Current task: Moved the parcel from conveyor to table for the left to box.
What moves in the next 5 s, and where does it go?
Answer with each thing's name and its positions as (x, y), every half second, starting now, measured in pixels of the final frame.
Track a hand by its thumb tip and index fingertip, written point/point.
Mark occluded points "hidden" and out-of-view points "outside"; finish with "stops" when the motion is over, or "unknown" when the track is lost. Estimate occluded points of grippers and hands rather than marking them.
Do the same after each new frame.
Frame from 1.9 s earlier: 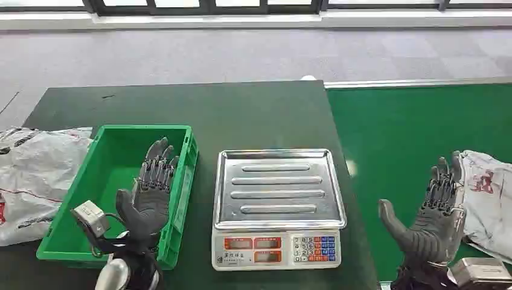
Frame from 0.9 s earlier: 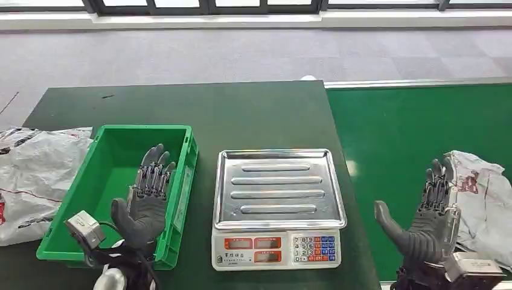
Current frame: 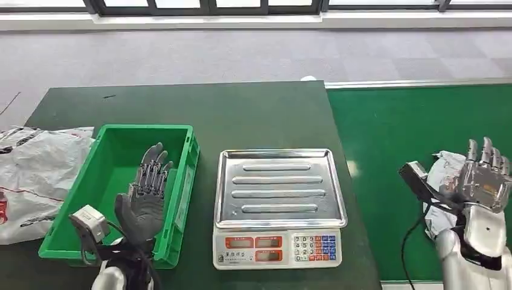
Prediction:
crumpled grey parcel with red print: (467, 204) (459, 204) (448, 205) (432, 207) (417, 201) (407, 202) (401, 202) (398, 201) (396, 200) (392, 199) (388, 197)
left robot hand: (122, 195)/(159, 143) (122, 187)/(149, 133) (125, 181)/(152, 129) (130, 179)/(158, 128) (124, 185)/(152, 132) (121, 191)/(150, 135) (130, 184)/(159, 132) (130, 187)/(158, 134) (126, 193)/(154, 138) (128, 189)/(157, 136) (132, 183)/(161, 132)
right robot hand: (442, 189)/(472, 141) (442, 207)/(462, 182) (426, 224)/(438, 198) (420, 220)/(422, 195) (405, 204)/(412, 179) (397, 203)/(404, 181) (393, 219)/(400, 197) (391, 211)/(400, 188) (389, 195)/(401, 172) (387, 199)/(397, 177) (384, 208)/(392, 187)

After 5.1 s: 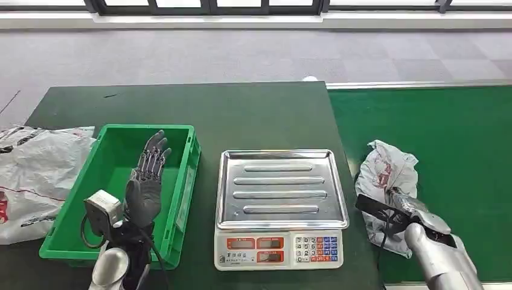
crumpled grey parcel with red print: (387, 197) (382, 197) (382, 191) (401, 158) (432, 111) (416, 116) (284, 137) (256, 160) (254, 176) (252, 183) (252, 183)
folded grey parcel with red logo: hidden hidden hidden hidden hidden hidden hidden (509, 175) (507, 180) (504, 186) (502, 192)
left robot hand: (133, 182)/(162, 131) (135, 183)/(163, 135) (134, 182)/(162, 135) (129, 191)/(159, 141) (127, 194)/(161, 146) (132, 189)/(166, 145) (134, 175)/(158, 133) (134, 181)/(164, 139) (135, 187)/(162, 142) (141, 189)/(151, 139) (172, 187)/(163, 132)
right robot hand: (384, 210)/(391, 189) (380, 216)/(385, 192) (374, 211)/(380, 191) (391, 181)/(399, 164) (426, 142)/(440, 127) (416, 149)/(431, 132) (297, 156)/(301, 139) (265, 174)/(268, 148) (255, 194)/(262, 146) (252, 220)/(258, 156) (259, 213)/(270, 150)

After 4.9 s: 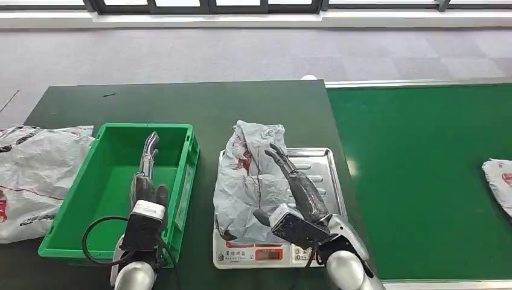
crumpled grey parcel with red print: (252, 183) (252, 183) (252, 183) (252, 183) (254, 182) (249, 179) (236, 165) (217, 154) (196, 144) (108, 134) (118, 158)
folded grey parcel with red logo: (502, 191) (501, 195) (499, 199) (496, 203) (493, 208) (489, 212) (483, 214) (478, 215) (474, 216) (468, 217) (462, 218)
left robot hand: (162, 187)/(155, 133) (213, 187)/(196, 127) (248, 192)/(240, 132) (262, 215)/(271, 164) (262, 213)/(282, 173) (258, 205)/(269, 186) (250, 189)/(259, 169) (237, 176)/(241, 156) (222, 163)/(219, 144) (142, 143)/(130, 124) (150, 160)/(138, 149)
right robot hand: (257, 212)/(267, 150) (267, 217)/(283, 151) (284, 214)/(320, 143) (299, 210)/(353, 144) (302, 209)/(356, 144) (302, 208)/(355, 144) (299, 221)/(349, 156) (299, 226)/(349, 158) (301, 228)/(350, 159) (302, 231)/(353, 162) (300, 231)/(350, 159)

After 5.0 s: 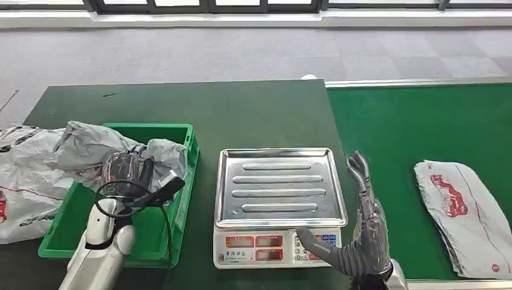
crumpled grey parcel with red print: (118, 158) (130, 170) stops
folded grey parcel with red logo: (462, 218) (456, 218) (451, 219) (447, 220) (436, 219) (416, 216) (396, 213) (386, 212) (396, 166) (406, 150) (390, 129)
left robot hand: (150, 160)/(138, 149) (149, 172)/(110, 125) (112, 180)/(89, 129) (74, 188)/(67, 132) (56, 191)/(57, 134) (67, 188)/(67, 133) (78, 184)/(76, 132) (81, 175)/(78, 127) (69, 202)/(68, 143) (68, 201)/(66, 143) (69, 193)/(69, 136)
right robot hand: (300, 231)/(350, 159) (298, 218)/(342, 154) (348, 214)/(380, 160) (398, 209)/(419, 167) (421, 208)/(434, 175) (403, 212)/(413, 185) (384, 216)/(391, 196) (371, 216)/(377, 199) (378, 170)/(386, 156) (392, 151)/(401, 140) (380, 133)/(390, 123)

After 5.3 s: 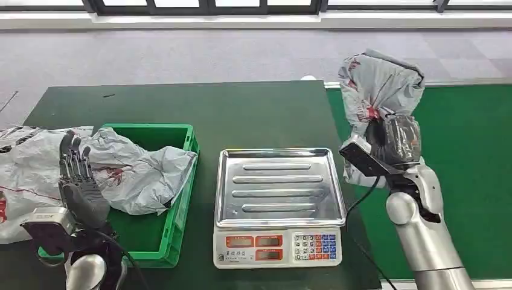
folded grey parcel with red logo: (381, 117) (316, 118) (281, 145) (267, 160) (267, 166) (268, 168) (268, 168) (268, 168) (268, 170) (265, 170) (254, 159)
left robot hand: (70, 187)/(70, 132) (80, 175)/(82, 123) (84, 174)/(86, 124) (84, 175)/(88, 125) (82, 178)/(87, 129) (108, 177)/(106, 129) (185, 179)/(184, 132) (248, 182)/(251, 138) (271, 189)/(276, 149) (270, 194)/(278, 164) (264, 177)/(269, 155)
right robot hand: (373, 123)/(384, 112) (315, 127)/(324, 115) (283, 146)/(287, 134) (264, 158)/(270, 143) (259, 174)/(254, 142) (267, 185)/(284, 133) (286, 201)/(334, 157) (294, 206)/(351, 169) (291, 202)/(348, 160) (286, 202)/(341, 154) (286, 208)/(341, 159)

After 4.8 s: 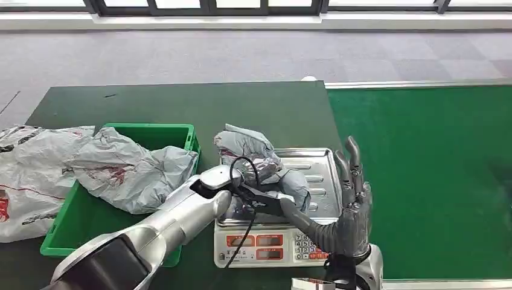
folded grey parcel with red logo: (262, 167) (242, 147) (176, 116) (86, 120) (90, 164) (96, 166) (104, 167) stops
grey parcel with dark red smudged print: hidden (510, 199) (508, 200) (505, 203) (502, 206) (499, 208) (496, 211) (493, 213) (489, 214) (484, 215) (478, 218)
left robot hand: (270, 189)/(278, 167) (254, 159)/(254, 137) (190, 123)/(178, 99) (112, 125)/(93, 103) (124, 160)/(108, 146) (138, 163)/(94, 124) (76, 173)/(30, 143) (64, 191)/(41, 143) (64, 193)/(42, 143) (62, 187)/(40, 139) (67, 184)/(44, 138)
right robot hand: (284, 201)/(338, 151) (289, 218)/(346, 171) (291, 232)/(351, 188) (297, 231)/(357, 185) (302, 218)/(358, 169) (300, 220)/(353, 171) (310, 205)/(350, 156) (382, 200)/(394, 153) (437, 225)/(454, 188) (461, 237)/(482, 204) (456, 245)/(471, 221)

